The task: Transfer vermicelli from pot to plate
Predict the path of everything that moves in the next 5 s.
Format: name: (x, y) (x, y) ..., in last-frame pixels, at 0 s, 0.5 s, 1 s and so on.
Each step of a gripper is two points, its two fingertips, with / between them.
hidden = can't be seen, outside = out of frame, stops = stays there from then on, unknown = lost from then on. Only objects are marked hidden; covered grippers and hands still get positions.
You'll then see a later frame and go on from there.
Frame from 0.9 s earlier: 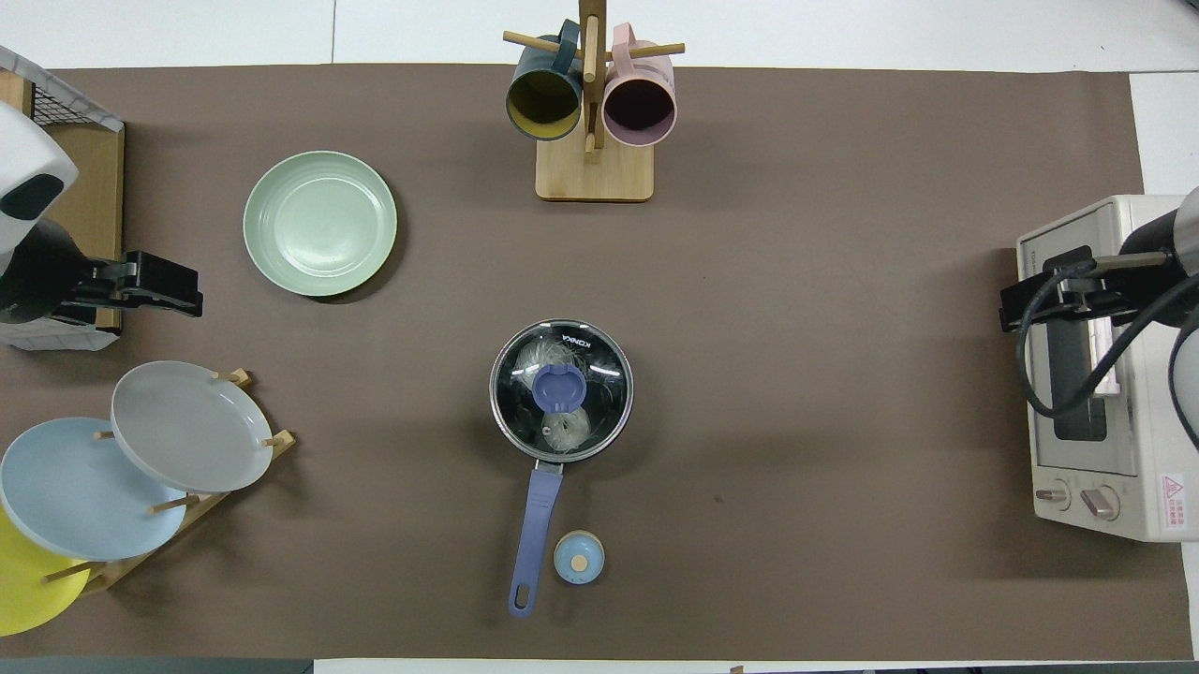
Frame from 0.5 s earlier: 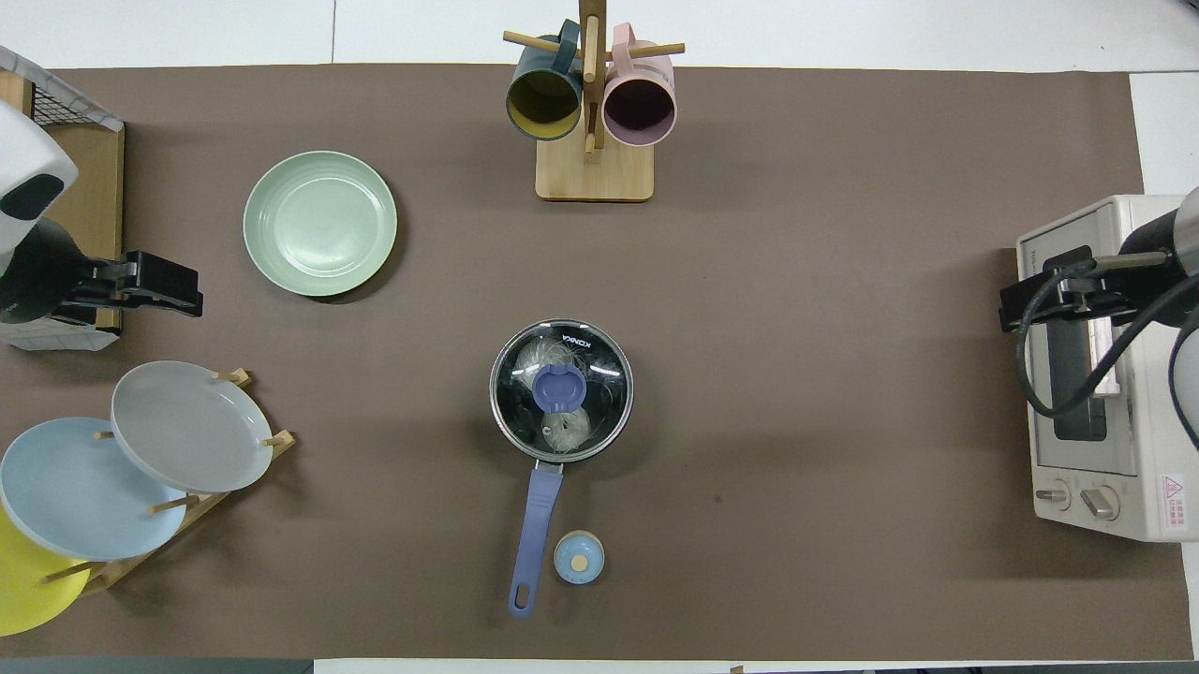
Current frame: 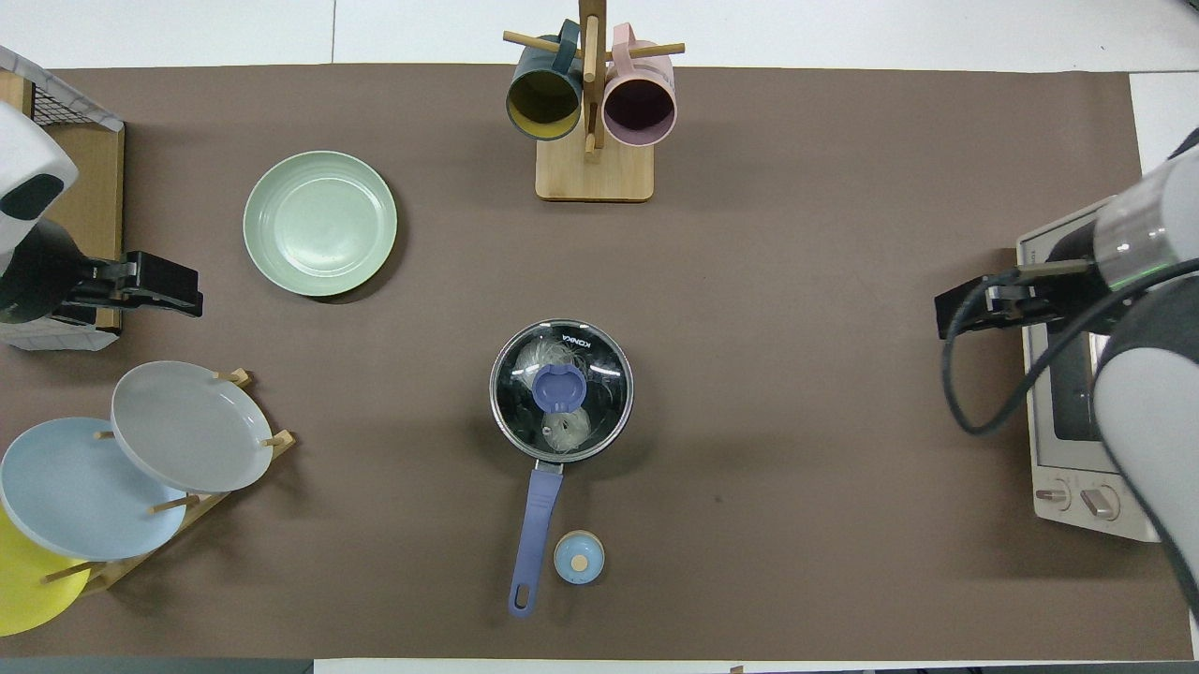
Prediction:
glass lid with blue knob: (560, 389) (560, 389) (560, 389) hidden hidden hidden (575, 361) (665, 316) (776, 288) (846, 294) (859, 322)
robot's left gripper: (188, 303)/(87, 311) (188, 303)/(87, 311) (188, 303)/(87, 311) (188, 303)/(87, 311) (188, 303)/(87, 311) (188, 302)/(86, 311) (177, 291)/(76, 301) (236, 279)/(136, 290) (485, 323)/(400, 333) (570, 365)/(499, 374) (586, 383)/(519, 395)
robot's right gripper: (1050, 319)/(949, 325) (809, 322)/(714, 322) (653, 341)/(567, 340) (604, 371)/(524, 370) (598, 394)/(523, 394) (589, 395)/(536, 396) (600, 379)/(547, 382) (740, 295)/(686, 304) (853, 267)/(801, 279) (884, 292)/(836, 302) (893, 319)/(847, 328)

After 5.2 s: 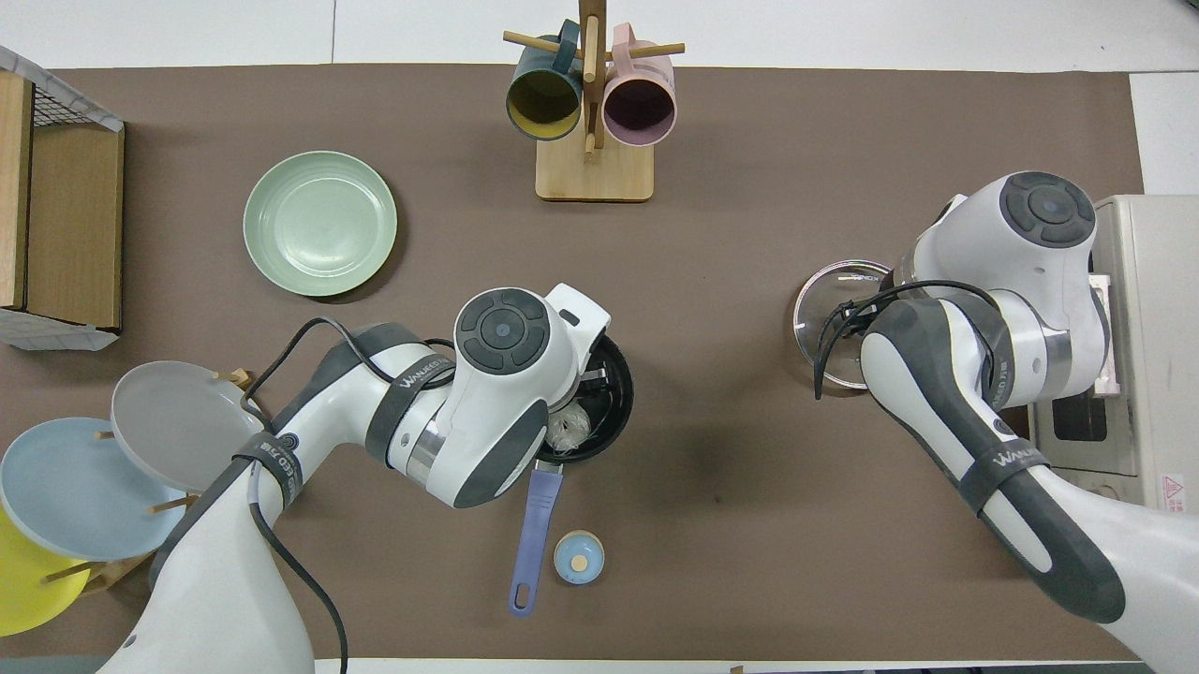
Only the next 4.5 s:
white vermicelli bundle: (555, 393) (556, 391) (532, 371) (359, 274) (293, 225) (308, 216) (318, 219) stops
robot's left gripper: (590, 386)/(525, 400) (567, 386)/(546, 391) (516, 347)/(502, 351) (299, 238)/(284, 242) (281, 206)/(268, 209) (303, 210)/(292, 211) (311, 213)/(296, 214) (291, 209)/(218, 209) (208, 255)/(113, 256) (200, 317)/(100, 322)
robot's right gripper: (891, 325)/(845, 334) (901, 329)/(839, 341) (929, 313)/(857, 328) (1001, 301)/(913, 318) (1014, 314)/(920, 335) (1083, 323)/(982, 337) (1110, 325)/(1009, 333) (1118, 339)/(1017, 345) (1136, 326)/(1032, 332) (1160, 317)/(1055, 319)

